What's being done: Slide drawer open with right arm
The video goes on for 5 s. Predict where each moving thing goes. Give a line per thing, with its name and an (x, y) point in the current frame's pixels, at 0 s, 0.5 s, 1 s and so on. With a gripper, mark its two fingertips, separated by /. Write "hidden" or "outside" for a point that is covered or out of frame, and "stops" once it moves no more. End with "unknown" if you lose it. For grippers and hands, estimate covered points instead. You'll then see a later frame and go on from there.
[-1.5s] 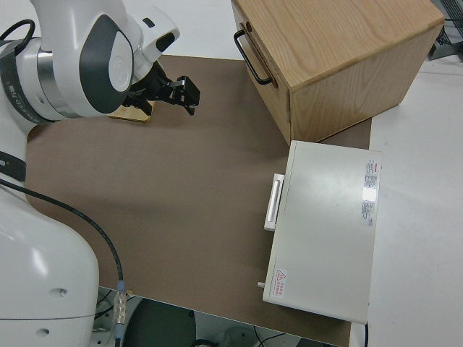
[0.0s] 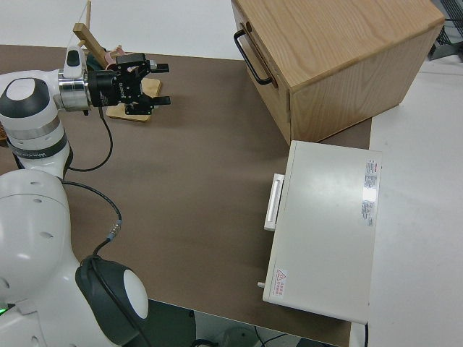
wooden drawer with black handle: (263, 59) (263, 59) (263, 59) (263, 59) (263, 59) (263, 59) (262, 60) (259, 62) (250, 69) (238, 76) (225, 82)
small green carton: hidden hidden hidden hidden hidden hidden hidden hidden (268, 73) (244, 85) (221, 96)
robot's right gripper: (169, 69)/(170, 99) (181, 66)/(186, 93) (210, 50)/(215, 76) (229, 42)/(232, 68) (241, 41)/(243, 65) (252, 43)/(252, 61) (255, 48)/(255, 55) (247, 52)/(247, 57) (224, 63)/(225, 67) (198, 76)/(199, 81) (176, 89)/(177, 93)

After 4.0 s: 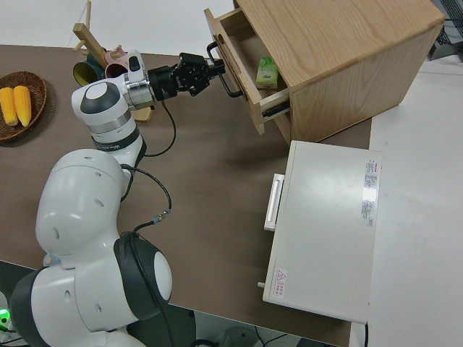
wooden drawer with black handle: (250, 69) (238, 76) (225, 82) (221, 84) (216, 86) (212, 88) stops
small green carton: (268, 73) (244, 85) (221, 96) (214, 100) (206, 104) (200, 107) stops
robot's right gripper: (224, 63)/(225, 67) (198, 76)/(199, 81) (176, 89)/(177, 93) (157, 99)/(158, 103) (154, 101)/(155, 105) (149, 100)/(154, 111) (138, 95)/(147, 117) (120, 117)/(125, 138) (117, 128)/(108, 144) (137, 135)/(109, 144) (168, 135)/(130, 135)

